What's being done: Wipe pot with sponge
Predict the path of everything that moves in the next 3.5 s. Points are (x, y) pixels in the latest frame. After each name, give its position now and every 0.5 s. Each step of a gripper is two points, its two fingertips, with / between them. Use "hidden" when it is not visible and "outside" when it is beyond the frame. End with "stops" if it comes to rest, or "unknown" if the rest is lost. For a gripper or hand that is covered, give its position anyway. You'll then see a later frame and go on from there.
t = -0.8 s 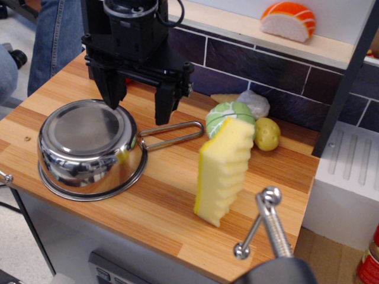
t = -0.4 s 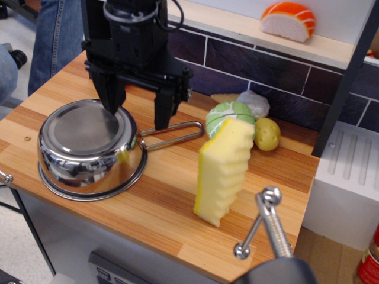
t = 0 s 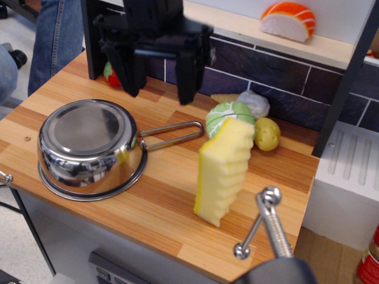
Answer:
yellow sponge: (223, 170) (223, 170) (223, 170) (221, 171) (199, 154) (145, 120) (95, 118) (75, 121)
black robot gripper: (134, 95)/(185, 104) (182, 104)/(236, 110) (203, 128)/(256, 139) (206, 145)/(242, 155) (184, 135)/(209, 143) (128, 95)/(151, 98) (78, 91)/(100, 92) (42, 99)/(63, 101)

